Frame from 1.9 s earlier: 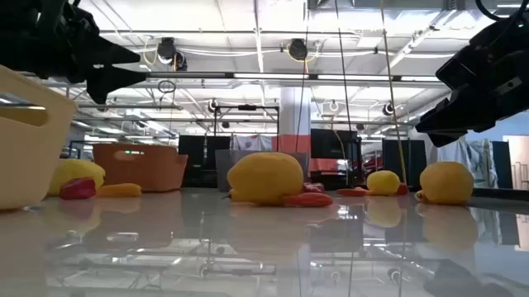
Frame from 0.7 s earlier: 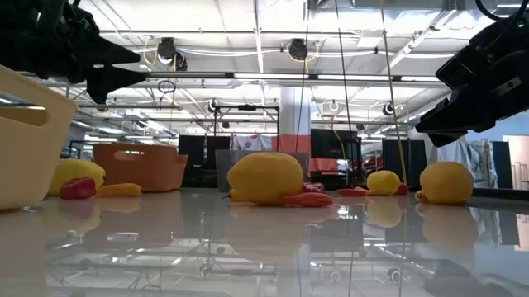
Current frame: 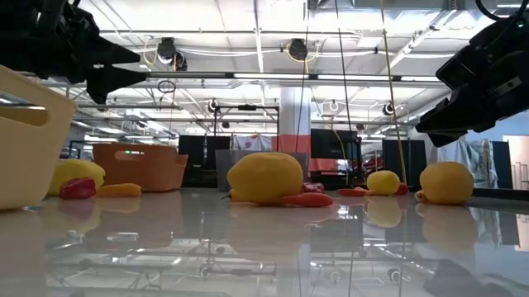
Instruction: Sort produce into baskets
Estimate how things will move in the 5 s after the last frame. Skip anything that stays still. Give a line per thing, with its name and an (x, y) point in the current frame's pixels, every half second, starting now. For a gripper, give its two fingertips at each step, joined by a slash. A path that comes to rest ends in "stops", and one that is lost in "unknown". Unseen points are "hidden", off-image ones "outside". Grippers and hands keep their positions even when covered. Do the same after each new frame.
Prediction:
robot's left gripper: (146, 78)/(140, 59) (146, 78)/(140, 59) (146, 78)/(140, 59) (146, 78)/(140, 59) (148, 66)/(143, 43) (155, 77)/(157, 57) (192, 53)/(196, 35) (197, 60)/(195, 44) (200, 83)/(197, 68) (201, 88)/(200, 71) (201, 89)/(199, 71)
robot's right gripper: (416, 130)/(416, 130) (416, 130)/(416, 130) (416, 130)/(416, 130) (411, 116)/(411, 116) (402, 90)/(402, 90) (394, 61)/(391, 66) (407, 69)/(392, 79) (455, 113)/(421, 124) (477, 161)/(429, 165) (468, 177)/(424, 175) (472, 190)/(431, 188)

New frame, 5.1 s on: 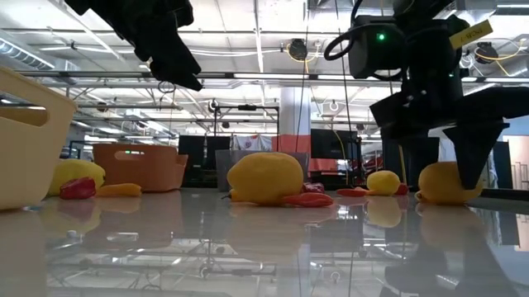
dark yellow lemon: (450, 183) (382, 120) (338, 127) (294, 134) hidden hidden hidden hidden hidden hidden hidden
yellow lemon: (384, 182) (384, 182) (384, 182) (384, 182) (384, 182) (384, 182) (384, 182) (384, 182) (384, 182) (358, 156) (309, 131)
robot's left gripper: (201, 89)/(199, 72) (170, 92)/(171, 72) (143, 96)/(145, 82) (132, 99)/(140, 82) (139, 98)/(148, 80) (139, 99)/(148, 80) (139, 98)/(148, 80) (142, 95)/(153, 76) stops
robot's right gripper: (469, 190)/(434, 188) (381, 119)/(361, 126) (271, 100)/(279, 106) (262, 134)/(275, 140) (267, 138)/(286, 146) (290, 131)/(310, 139) (344, 145)/(364, 147) (366, 180)/(392, 180) (370, 187)/(391, 187) (365, 172)/(379, 173) (286, 112)/(299, 121)

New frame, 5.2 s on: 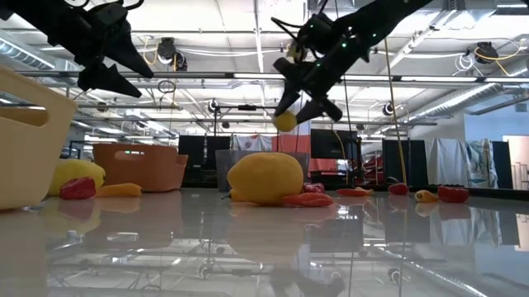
yellow lemon: (74, 177) (74, 177) (74, 177) (74, 177) (74, 177) (74, 177) (74, 177) (82, 170) (127, 148) (208, 121) (253, 120)
robot's left gripper: (141, 95)/(153, 76) (142, 95)/(152, 76) (142, 95)/(152, 76) (144, 92)/(146, 72) (127, 110)/(121, 88) (103, 160)/(96, 152) (81, 179)/(69, 178) (76, 185)/(67, 186) (144, 125)/(137, 115) (239, 87)/(244, 77) (254, 135)/(262, 130)
robot's right gripper: (275, 119)/(288, 128) (272, 123)/(288, 134) (264, 114)/(279, 131) (230, 72)/(240, 95) (182, 54)/(193, 78) (185, 64)/(197, 86) (192, 81)/(202, 97) (210, 111)/(218, 122) (239, 88)/(245, 100) (289, 103)/(298, 116) (303, 116)/(314, 125)

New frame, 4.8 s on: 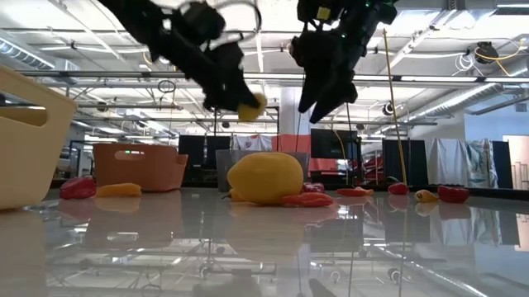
yellow lemon: (251, 106) (254, 134) (242, 144) hidden hidden hidden hidden hidden hidden hidden hidden
robot's left gripper: (252, 116)/(259, 109) (249, 141)/(258, 138) (236, 151)/(248, 147) (232, 125)/(246, 117) (203, 86)/(215, 75) (198, 84)/(208, 73) (203, 80)/(211, 69) (204, 80)/(212, 68) (204, 80)/(212, 69) (205, 78)/(214, 67) (182, 70)/(188, 55)
robot's right gripper: (301, 114)/(312, 124) (303, 116)/(314, 126) (301, 116)/(312, 125) (300, 110)/(315, 126) (394, 96)/(418, 117) outside outside outside outside outside (406, 105)/(394, 113)

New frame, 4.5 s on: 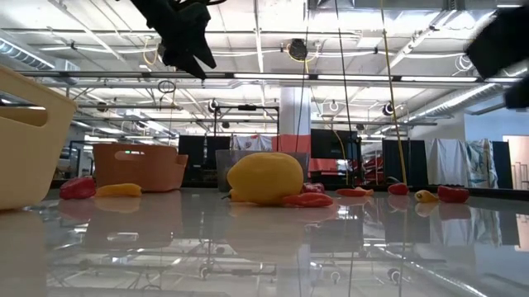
yellow lemon: hidden hidden (279, 106) (273, 124) hidden hidden hidden hidden hidden hidden hidden
robot's left gripper: (205, 79)/(214, 67) (180, 68)/(185, 53) (146, 72)/(153, 48) (170, 51)/(177, 20) (170, 53)/(178, 23) (167, 56)/(175, 28) (163, 57)/(160, 31) (162, 50)/(152, 22) (160, 46)/(146, 15) (163, 53)/(149, 23) (164, 55)/(150, 25)
robot's right gripper: outside (391, 106)/(381, 113) (277, 112)/(284, 115) (267, 133)/(275, 135) (267, 137)/(279, 140) (264, 109)/(271, 123) (278, 71)/(269, 98) (259, 83)/(256, 106) (252, 141)/(254, 145) (263, 191)/(264, 186) (259, 190)/(262, 186)

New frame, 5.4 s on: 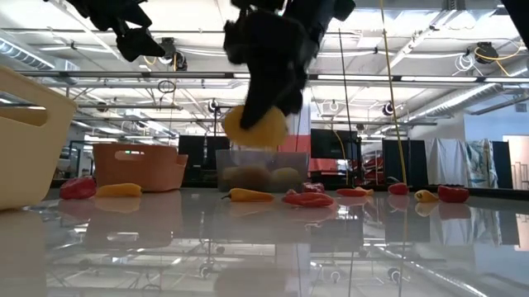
large yellow lemon: (255, 127) (264, 120) (274, 156) (272, 171) (271, 174) (271, 174) (271, 174) hidden hidden hidden (271, 174)
robot's left gripper: (164, 54)/(150, 25) (165, 64)/(162, 38) (165, 71)/(173, 49) (168, 68)/(178, 45) (171, 71)/(180, 48) (204, 72)/(201, 44) (239, 90)/(234, 55) (300, 96)/(313, 56) (295, 178)/(313, 163) (291, 210)/(306, 210) (288, 214)/(292, 214)
robot's right gripper: (243, 127)/(252, 138) (254, 123)/(264, 129) (269, 131)/(279, 135) (273, 134)/(284, 138) (288, 132)/(300, 139) (290, 79)/(310, 92) (340, 53)/(352, 64) (420, 41)/(417, 54) (438, 34)/(432, 50) (431, 45)/(428, 60) (418, 48)/(416, 63)

